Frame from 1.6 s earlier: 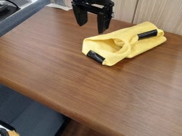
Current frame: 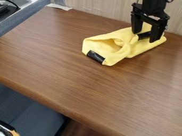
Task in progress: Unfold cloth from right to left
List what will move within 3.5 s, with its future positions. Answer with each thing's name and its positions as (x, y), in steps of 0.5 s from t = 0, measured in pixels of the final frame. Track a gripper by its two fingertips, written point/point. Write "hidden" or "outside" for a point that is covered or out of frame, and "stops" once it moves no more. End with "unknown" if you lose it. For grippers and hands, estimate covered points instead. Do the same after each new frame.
yellow cloth with black tape: (123, 44) (123, 44) (123, 45) (120, 44) (116, 43) (111, 43) (108, 45) (108, 45)
black robot gripper: (135, 33)/(152, 42) (141, 39)/(151, 44) (143, 42)/(147, 43) (138, 31)/(141, 32) (114, 24)/(117, 25) (87, 20)/(90, 20) (75, 29)/(78, 30) (69, 29)/(78, 31)

